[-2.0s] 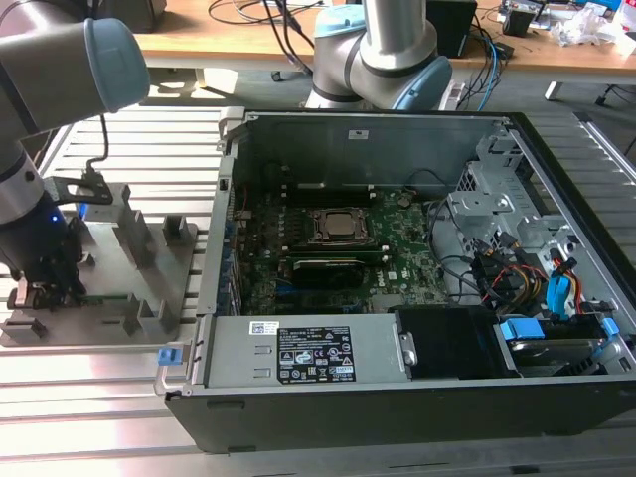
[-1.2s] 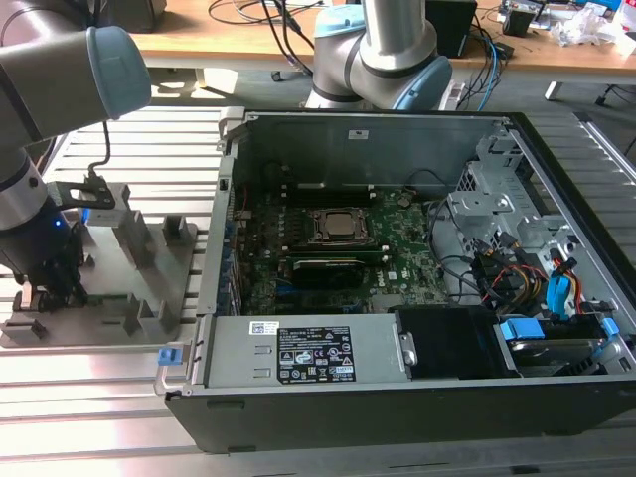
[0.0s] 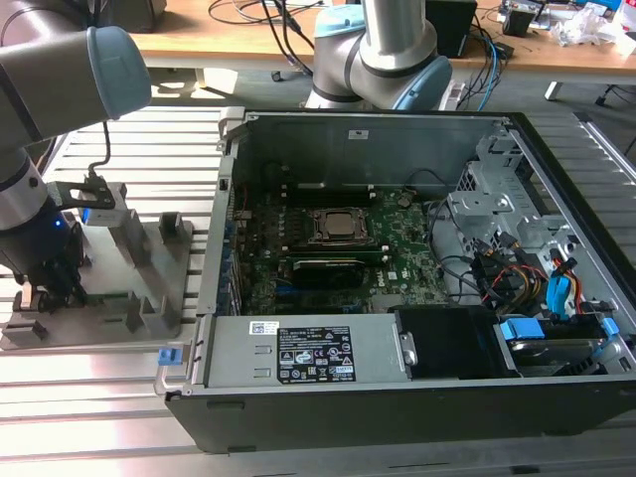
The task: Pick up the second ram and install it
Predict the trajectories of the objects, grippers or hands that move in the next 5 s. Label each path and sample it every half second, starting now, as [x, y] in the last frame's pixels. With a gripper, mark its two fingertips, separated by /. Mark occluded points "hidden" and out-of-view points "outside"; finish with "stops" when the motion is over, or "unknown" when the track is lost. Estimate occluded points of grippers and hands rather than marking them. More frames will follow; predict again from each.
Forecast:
green RAM stick: [75, 302] [75, 302] [74, 300] [70, 294] [66, 289] [62, 283] [57, 277] [53, 272] [49, 266] [44, 260] [40, 255]
gripper: [81, 314]/[80, 317] [81, 315]/[80, 317] [80, 313]/[79, 316] [75, 308]/[75, 311] [72, 304]/[71, 306] [68, 299]/[67, 301] [65, 294]/[64, 297] [59, 288]/[58, 291] [55, 282]/[54, 285] [50, 276]/[48, 278] [47, 272]/[46, 275]

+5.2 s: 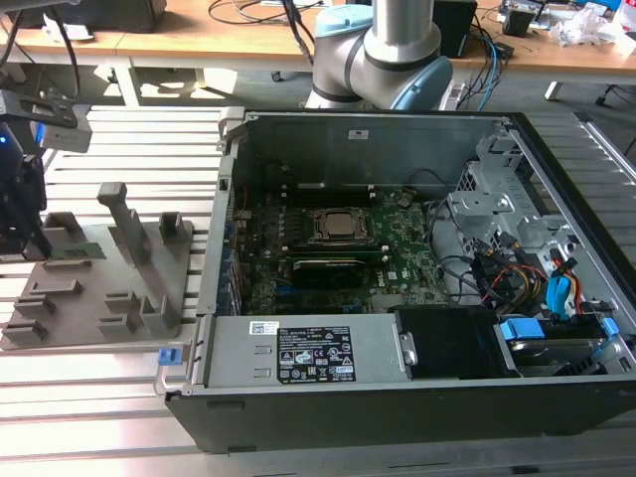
green RAM stick: [38, 252] [32, 246] [27, 241] [21, 234] [16, 226] [12, 218] [8, 209] [3, 201] [0, 191] [0, 180] [2, 174]
gripper: [45, 270]/[44, 273] [42, 266]/[41, 269] [38, 261]/[37, 264] [32, 253]/[31, 256] [28, 249]/[27, 251] [24, 243]/[23, 246] [18, 236]/[17, 239] [12, 228]/[11, 231] [3, 214]/[1, 217] outside outside

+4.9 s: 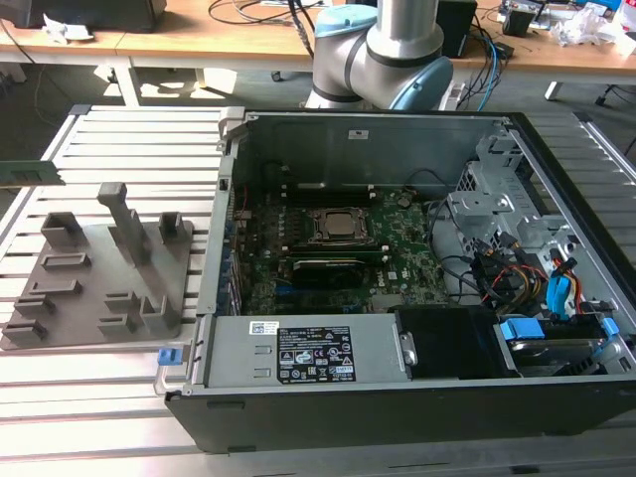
green RAM stick: [0, 174] [11, 174] [28, 174] [58, 174] [88, 174] [115, 174] [145, 174] [176, 174] [199, 174] [223, 174] [247, 174]
gripper: outside [11, 199]/[9, 202] [38, 198]/[36, 201] [66, 197]/[65, 200] [96, 197]/[95, 200] [122, 196]/[121, 199] [153, 195]/[153, 198] [180, 194]/[180, 197] [204, 194]/[204, 196] [220, 193]/[219, 196] [237, 193]/[237, 195]

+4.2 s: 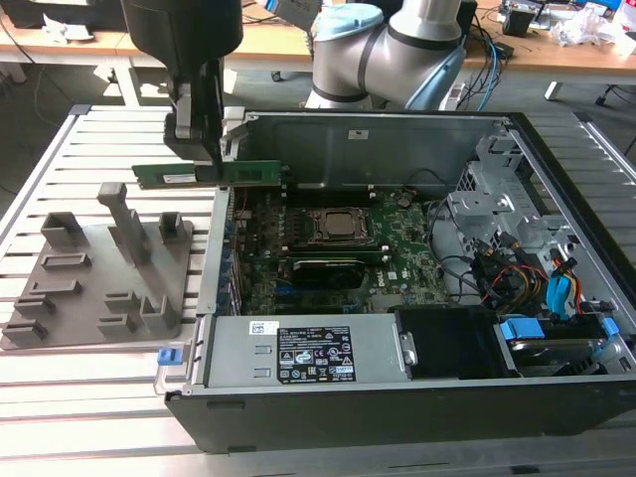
green RAM stick: [208, 174] [233, 174] [257, 174] [282, 175] [307, 175] [339, 175] [377, 175] [419, 175] [422, 174] [415, 174] [408, 173]
gripper: [210, 193]/[209, 196] [228, 193]/[228, 196] [248, 192]/[247, 195] [274, 191]/[274, 194] [305, 191]/[305, 193] [336, 190]/[336, 192] [362, 189]/[363, 192] [414, 187]/[414, 190] [432, 186]/[433, 189] [429, 187]/[430, 189] [408, 187]/[409, 189]

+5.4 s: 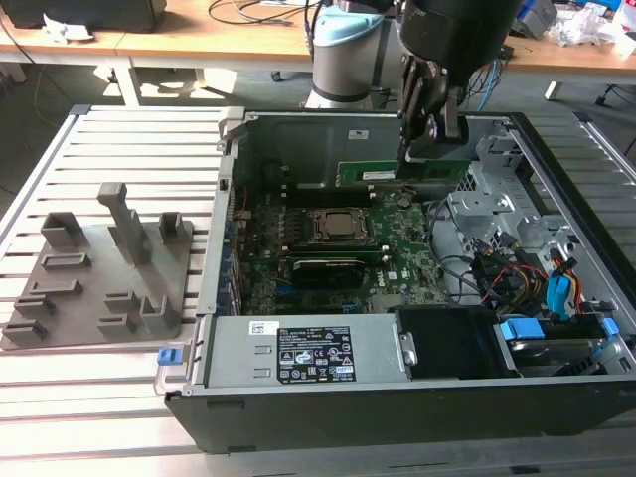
green RAM stick: [402, 173] [389, 165] [380, 164] [377, 173] [374, 179] [374, 182] [374, 182] [372, 178] [370, 176] [369, 181] [368, 185]
gripper: [399, 184]/[400, 187] [389, 177]/[390, 180] [376, 174]/[376, 176] [373, 180]/[373, 183] [371, 191]/[371, 194] [371, 192]/[371, 194] [371, 192]/[371, 194] [371, 192]/[371, 194] [368, 185]/[369, 187] [366, 192]/[367, 194] [366, 195]/[366, 197]

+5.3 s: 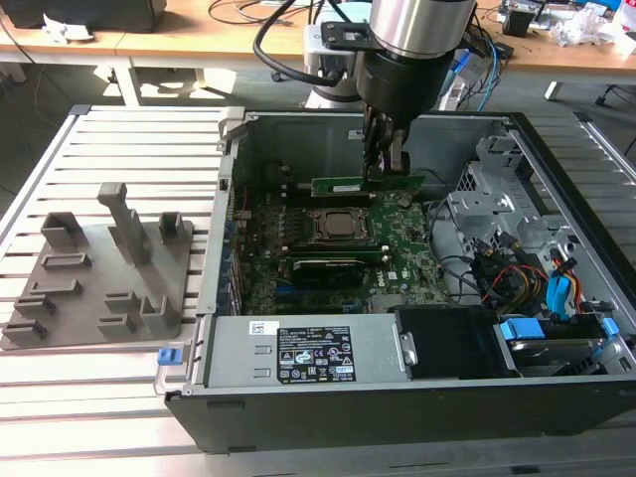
green RAM stick: [368, 186] [367, 187] [366, 187] [366, 188] [365, 187] [364, 186] [363, 184] [362, 185] [359, 186] [356, 188] [353, 190]
gripper: [366, 196]/[366, 198] [365, 197]/[366, 199] [365, 198]/[366, 200] [365, 198]/[365, 200] [363, 192]/[364, 194] [363, 193]/[363, 195] [362, 193]/[362, 195] [360, 192]/[361, 194] [360, 191]/[360, 193] [355, 193]/[355, 195] [351, 199]/[351, 202]

